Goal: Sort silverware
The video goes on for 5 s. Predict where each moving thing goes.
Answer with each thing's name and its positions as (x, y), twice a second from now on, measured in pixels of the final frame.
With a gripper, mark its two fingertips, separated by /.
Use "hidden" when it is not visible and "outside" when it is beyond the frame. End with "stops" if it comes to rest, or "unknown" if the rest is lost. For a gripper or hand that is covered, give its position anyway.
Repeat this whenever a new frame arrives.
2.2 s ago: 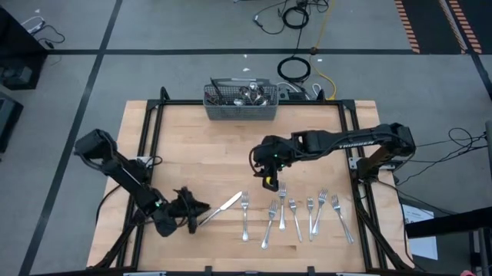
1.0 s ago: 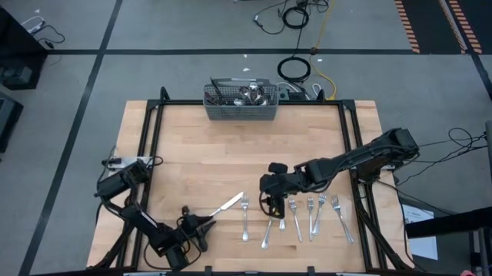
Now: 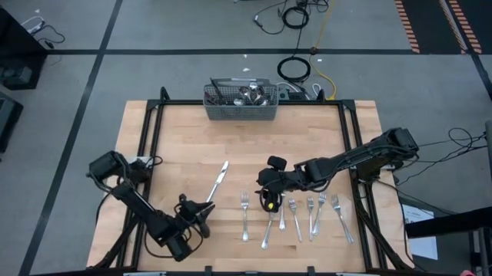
silver table knife: (218, 182) (218, 182) (218, 182) (218, 182) (219, 180) (223, 175) stops
robot's left gripper: (213, 203)/(216, 206) (204, 198)/(206, 200) (201, 185)/(203, 187) (189, 172)/(191, 174) (187, 176)/(188, 178) (187, 176)/(188, 179) (188, 174)/(189, 177) stops
robot's right gripper: (255, 191)/(256, 182) (255, 188)/(257, 179) (244, 183)/(244, 173) (215, 182)/(214, 178) (200, 204)/(200, 204) (216, 195)/(216, 195) (241, 182)/(241, 182) (213, 190)/(213, 190) (216, 193)/(216, 193) (223, 196)/(223, 196) (237, 175)/(237, 175)

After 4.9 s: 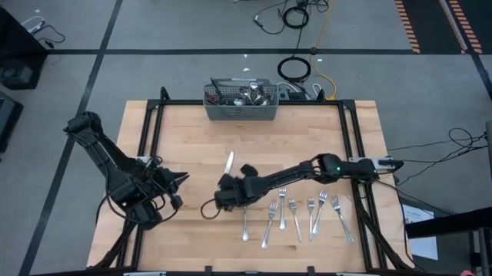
silver table knife: (225, 173) (225, 174) (224, 174) (221, 174) (217, 173) (218, 174) (219, 176) (221, 187) stops
robot's left gripper: (188, 173)/(189, 175) (212, 178)/(214, 180) (221, 187)/(223, 189) (217, 198)/(218, 198) (222, 199)/(222, 199) (220, 198)/(220, 198) (217, 207)/(217, 207) (213, 219)/(213, 219) (214, 211)/(214, 211) (210, 211)/(210, 211) (210, 213)/(210, 213)
robot's right gripper: (233, 183)/(233, 183) (244, 150)/(245, 149) (238, 152)/(238, 152) (235, 143)/(235, 143) (234, 140)/(234, 140) (234, 149)/(234, 148) (231, 148)/(232, 145) (232, 164)/(234, 159) stops

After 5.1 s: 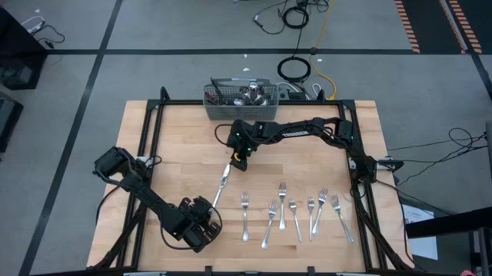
silver table knife: (221, 188) (218, 184) (214, 184) (213, 182) (213, 182) (213, 182) (219, 180) (227, 169) stops
robot's left gripper: (211, 213)/(211, 213) (212, 211)/(212, 212) (210, 214)/(210, 214) (207, 210)/(207, 210) (207, 190)/(207, 190) (211, 197)/(211, 197) (226, 187)/(226, 187) (232, 173)/(232, 173) (215, 170)/(215, 170) (210, 181)/(210, 181) (209, 183)/(209, 183)
robot's right gripper: (230, 163)/(231, 158) (231, 157)/(232, 152) (223, 160)/(225, 155) (223, 160)/(224, 155) (224, 180)/(224, 176) (226, 157)/(226, 157) (246, 136)/(246, 136) (252, 141)/(252, 141) (248, 156)/(248, 156) (244, 152)/(244, 152) (245, 146)/(245, 143)

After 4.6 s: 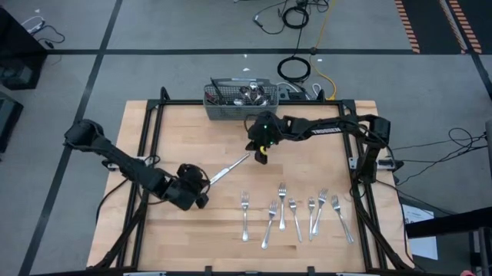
robot's left gripper: (210, 182)/(210, 182) (209, 182)/(209, 183) (209, 183)/(210, 183) (208, 187)/(209, 187) (208, 188)/(208, 188) (208, 188)/(208, 188) (206, 196)/(206, 196) (209, 195)/(212, 198) (204, 190)/(205, 196) (205, 184)/(206, 190) (205, 181)/(206, 187)

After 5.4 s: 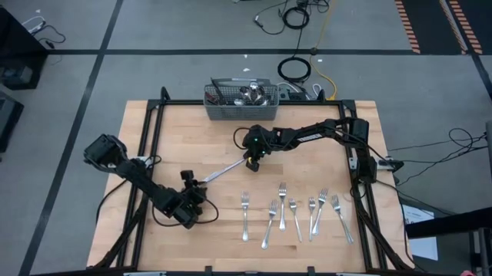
silver table knife: (221, 172) (220, 167) (219, 162) (218, 159) stops
robot's left gripper: (203, 178)/(204, 184) (194, 169)/(196, 174) (182, 163)/(188, 165) (185, 161)/(189, 159) (191, 159)/(194, 157) stops
robot's right gripper: (244, 156)/(244, 156) (244, 157)/(244, 157) (241, 155)/(241, 155) (240, 160)/(240, 160) (237, 157)/(237, 157) (241, 158)/(241, 158) (243, 161)/(243, 161) (240, 154)/(240, 154) (240, 163)/(240, 163) (240, 168)/(240, 168) (234, 169)/(234, 169)

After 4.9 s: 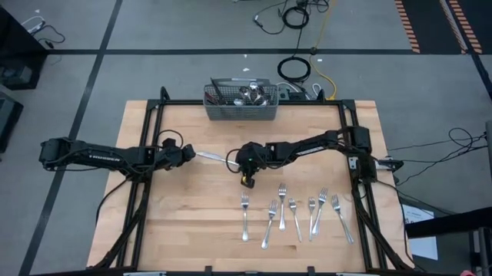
silver table knife: (217, 158) (217, 158) (217, 158) (218, 158) (218, 158) (218, 157) (220, 155) (224, 154) (227, 152) (227, 155) (224, 156)
robot's right gripper: (238, 169)/(238, 169) (232, 159)/(233, 155) (230, 166)/(231, 160) (239, 164)/(241, 158) (232, 164)/(234, 158) (236, 168)/(238, 163) (239, 165)/(239, 165) (242, 158)/(242, 158) (243, 162)/(245, 157) (246, 163)/(250, 155) (246, 166)/(249, 159)

